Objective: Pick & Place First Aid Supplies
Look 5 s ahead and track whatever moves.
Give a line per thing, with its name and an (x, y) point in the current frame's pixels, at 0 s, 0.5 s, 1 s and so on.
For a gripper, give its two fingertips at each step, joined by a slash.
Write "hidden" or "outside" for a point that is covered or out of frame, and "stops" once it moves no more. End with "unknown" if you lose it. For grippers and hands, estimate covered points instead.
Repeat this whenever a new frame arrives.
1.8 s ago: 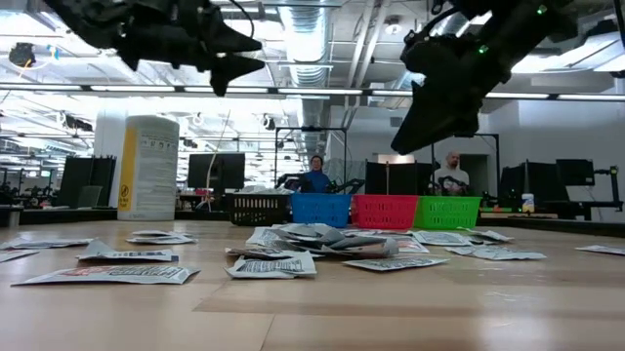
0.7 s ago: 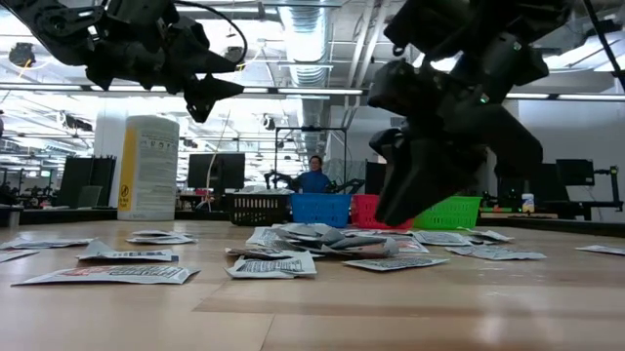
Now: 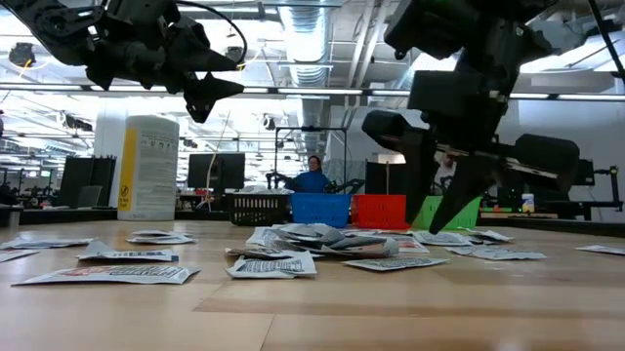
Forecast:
small white sachet: (400, 243) (400, 243) (400, 243) (400, 243) (399, 241) (398, 240) (388, 227) (343, 170) (298, 113) (277, 60) (259, 30)
robot's left gripper: (242, 89)/(235, 68) (242, 89)/(235, 68) (239, 71)/(223, 50) (238, 71)/(223, 50) (238, 71)/(223, 50) (238, 72)/(223, 51) (237, 75)/(222, 54) (236, 77)/(223, 52) (236, 77)/(223, 52) (241, 83)/(232, 63) (247, 74)/(237, 60)
robot's right gripper: (427, 233)/(407, 224) (421, 231)/(400, 221) (416, 229)/(394, 218) (420, 259)/(398, 249) (419, 261)/(409, 256) (416, 260)/(415, 260) (411, 243)/(411, 243) (374, 204)/(374, 204) (323, 107)/(323, 107) (301, 47)/(301, 47) (277, 22)/(277, 22)

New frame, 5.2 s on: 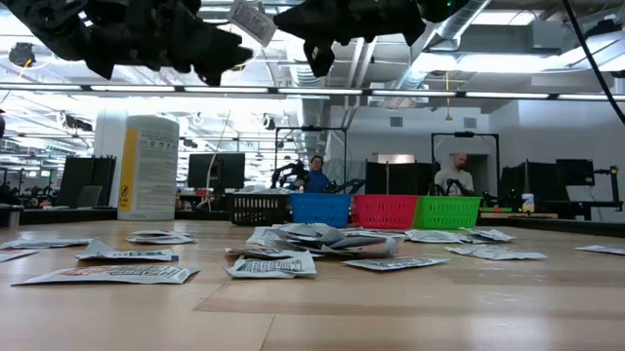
small white sachet: (252, 21) (249, 20) (249, 21) (252, 22) (256, 24) (284, 53) (313, 111) (316, 145) (320, 161) (323, 169) (325, 173)
robot's left gripper: (251, 54)/(241, 42) (253, 41)/(244, 29) (248, 26)/(243, 20) (249, 26)/(249, 25) (253, 28)/(253, 28) (286, 50)/(286, 50) (311, 103)/(311, 103) (318, 140)/(318, 140) (319, 160)/(319, 160) (318, 164)/(321, 161) (319, 167)/(325, 161)
robot's right gripper: (274, 20)/(274, 20) (273, 19)/(273, 19) (271, 22)/(271, 22) (272, 24)/(272, 24) (295, 59)/(291, 72) (312, 80)/(310, 97) (338, 111)/(335, 124) (347, 125)/(345, 136) (372, 157)/(369, 168) (372, 166)/(370, 177) (374, 163)/(372, 175)

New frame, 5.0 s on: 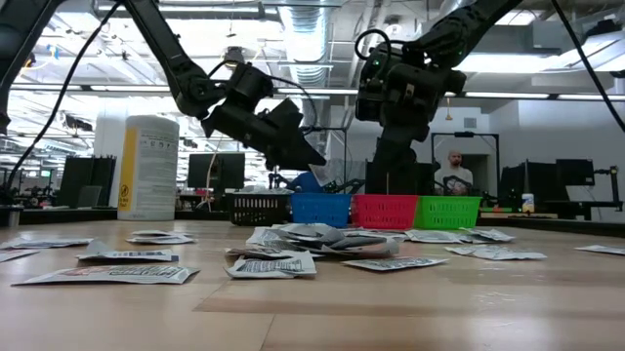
white packet with red print: (609, 251) (609, 251) (609, 251) (609, 251) (609, 251) (609, 251) (609, 251) (597, 254) (578, 257) (564, 257) (568, 257)
robot's left gripper: (319, 167)/(325, 161) (316, 168)/(321, 175) (309, 130)/(313, 134) (277, 103)/(277, 98) (232, 106)/(229, 96) (222, 103)/(218, 93) (228, 95)/(224, 86) stops
robot's right gripper: (374, 163)/(372, 175) (369, 161)/(368, 173) (363, 155)/(363, 169) (394, 177)/(398, 187) (453, 95)/(460, 104) (552, 158)/(560, 166) (609, 252)/(618, 249) (620, 296)/outside (530, 259)/(538, 263) (524, 259)/(525, 259) (528, 254)/(538, 260)

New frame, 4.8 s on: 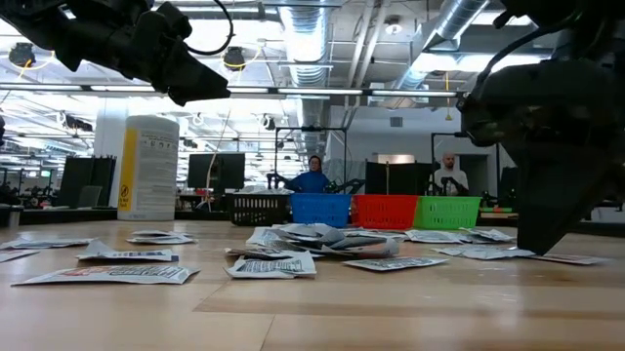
white packet with red print: (562, 257) (578, 255) (577, 256) (576, 256) (576, 256) (578, 256) (579, 254) (573, 244) (462, 151) (352, 58) (293, 42)
robot's left gripper: (229, 94)/(226, 85) (229, 94)/(226, 85) (229, 94)/(226, 85) (229, 94)/(226, 85) (229, 94)/(226, 85) (229, 94)/(226, 85) (229, 94)/(226, 85) (229, 94)/(226, 84) (231, 87)/(228, 76) (246, 35)/(242, 18) (268, 62)/(267, 37)
robot's right gripper: (528, 256)/(534, 259) (557, 265)/(566, 267) (541, 227)/(544, 231) (548, 239)/(551, 239) (551, 262)/(544, 259) (568, 298)/(561, 289) (563, 285)/(562, 283) (561, 259)/(561, 259) (449, 142)/(449, 142) (320, 30)/(320, 30) (291, 41)/(291, 41)

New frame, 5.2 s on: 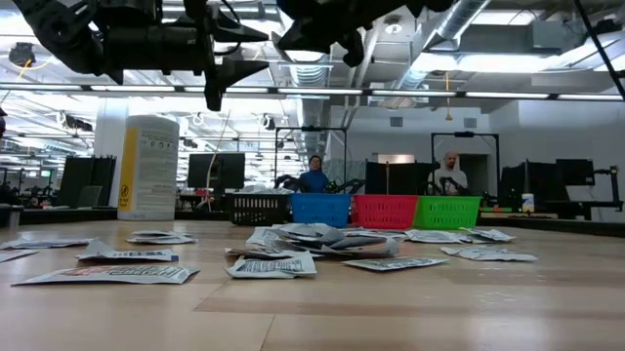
robot's left gripper: (268, 64)/(268, 39) (269, 62)/(269, 38) (267, 66)/(270, 47) (280, 63)/(283, 44) (288, 61)/(291, 41) (286, 63)/(290, 48) (288, 58)/(289, 52) (289, 54)/(289, 54) (289, 55)/(289, 54) (290, 54)/(290, 54) (287, 36)/(287, 35)
robot's right gripper: (281, 45)/(281, 45) (274, 39)/(274, 39) (273, 36)/(273, 36) (273, 38)/(273, 38) (274, 41)/(274, 41) (274, 42)/(274, 42) (272, 41)/(275, 42) (272, 44)/(277, 47) (283, 50)/(288, 52) (306, 28)/(306, 28) (289, 26)/(289, 26)

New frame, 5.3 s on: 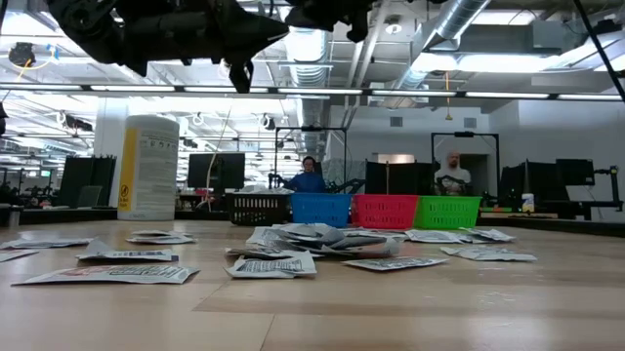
robot's left gripper: (288, 29)/(287, 29) (312, 89)/(312, 89) (317, 155)/(317, 154) (326, 135)/(329, 132) (322, 144)/(327, 138) (324, 141)/(329, 134) (269, 114)/(267, 106) (191, 142)/(182, 136) (177, 185)/(166, 185) (157, 231)/(144, 233) (150, 241)/(137, 243)
robot's right gripper: (287, 23)/(287, 23) outside outside outside outside outside outside (340, 0)/(340, 0) stops

